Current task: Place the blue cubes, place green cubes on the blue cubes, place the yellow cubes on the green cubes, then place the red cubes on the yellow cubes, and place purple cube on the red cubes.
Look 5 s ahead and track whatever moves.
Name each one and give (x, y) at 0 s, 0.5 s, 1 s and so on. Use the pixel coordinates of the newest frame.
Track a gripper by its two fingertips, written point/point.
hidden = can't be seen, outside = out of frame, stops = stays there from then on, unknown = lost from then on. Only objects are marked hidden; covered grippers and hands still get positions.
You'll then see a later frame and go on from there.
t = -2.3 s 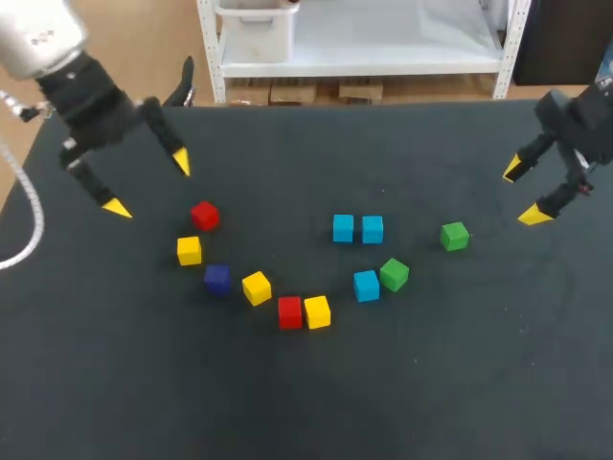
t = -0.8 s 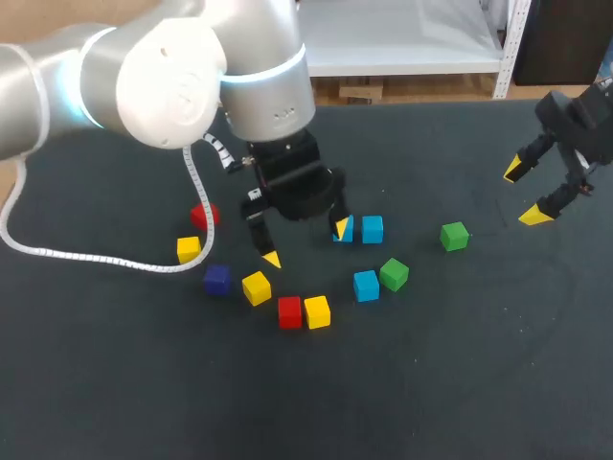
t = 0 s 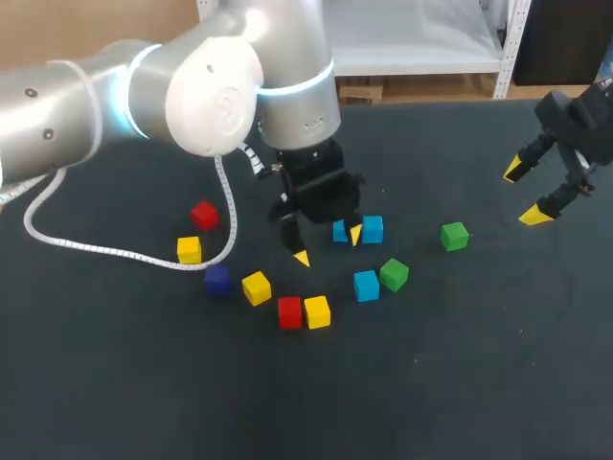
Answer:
blue cube: (366, 286) (366, 286) (366, 286) (366, 286) (366, 286) (366, 286) (366, 286) (364, 278) (323, 250) (304, 230) (310, 226)
robot's left gripper: (354, 240)/(309, 261) (363, 254)/(316, 272) (378, 260)/(331, 278) (384, 271)/(344, 284) (380, 279)/(344, 288) (382, 279)/(350, 286) (382, 280)/(354, 286) (374, 272)/(356, 278) (320, 241)/(307, 252) (300, 219)/(294, 233) (307, 214)/(307, 228)

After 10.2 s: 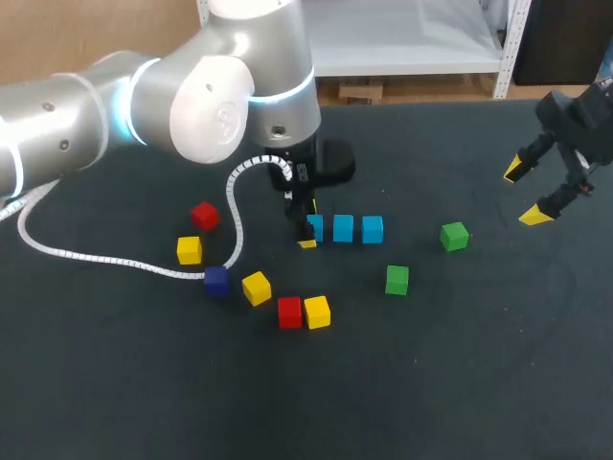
robot's left gripper: (311, 214)/(310, 243) (292, 191)/(285, 231) (221, 183)/(210, 224) (195, 186)/(184, 229) (213, 192)/(198, 237) (211, 189)/(197, 234) (224, 194)/(207, 240) (271, 214)/(254, 262) (267, 207)/(255, 254) (203, 192)/(191, 238) (187, 188)/(172, 234)
robot's right gripper: (523, 220)/(510, 180) (523, 220)/(510, 180) (523, 220)/(510, 180) (523, 220)/(510, 180) (523, 220)/(510, 180) (523, 220)/(510, 180) (523, 220)/(510, 180) (523, 220)/(510, 180) (523, 220)/(510, 180) (524, 220)/(510, 180) (508, 213)/(494, 172)

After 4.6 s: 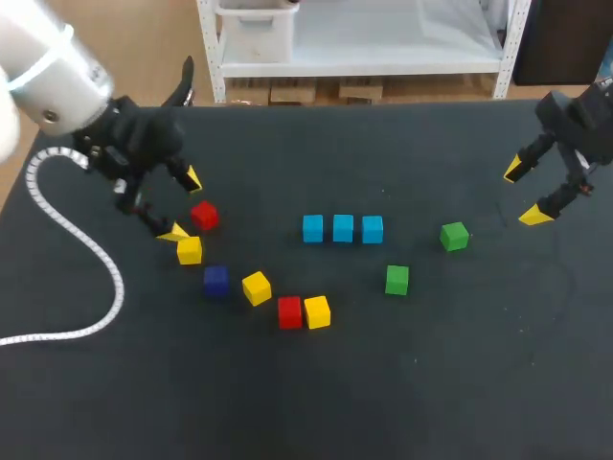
green cube: (397, 280) (397, 280) (397, 280) (397, 280) (397, 280) (397, 280) (397, 280) (394, 248) (377, 230) (351, 221) (330, 214)
robot's right gripper: (523, 220)/(510, 180) (494, 211)/(482, 169) (429, 246)/(423, 202) (410, 279)/(409, 234) (407, 300)/(409, 255) (406, 298)/(406, 251) (402, 291)/(402, 266) (399, 256)/(399, 240) (377, 225)/(377, 210) (341, 220)/(340, 204) (333, 221)/(333, 206)

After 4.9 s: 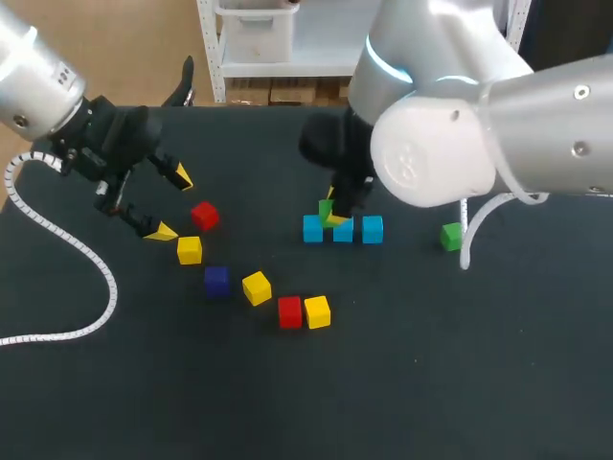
robot's right gripper: (335, 220)/(334, 204) (336, 224)/(336, 209) (334, 223)/(335, 208) (334, 219)/(335, 204) (332, 219)/(332, 204) (331, 219)/(331, 205) (332, 219)/(332, 205) (332, 220)/(332, 206) (331, 223)/(331, 202) (334, 227)/(335, 188) (393, 211)/(382, 169)

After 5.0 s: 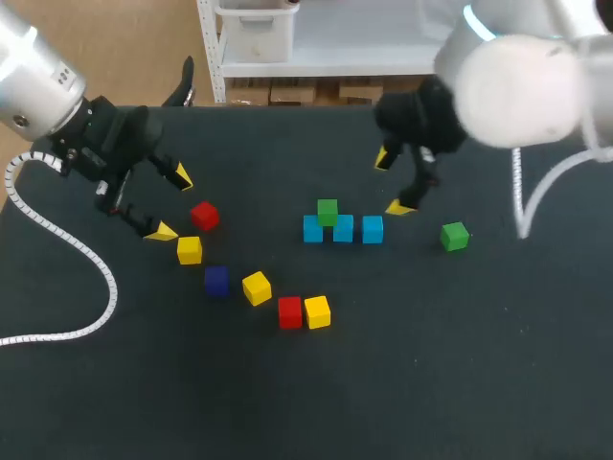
green cube: (454, 237) (454, 237) (454, 237) (454, 237) (454, 237) (456, 223) (426, 203) (390, 191) (368, 197) (363, 208) (364, 217)
robot's right gripper: (393, 211)/(382, 169) (454, 228)/(432, 184) (478, 254)/(453, 209) (476, 250)/(449, 208) (467, 247)/(447, 218) (464, 230)/(457, 217) (437, 190)/(437, 176) (393, 198)/(392, 183) (372, 203)/(372, 189) (369, 215)/(369, 201) (370, 224)/(370, 210)

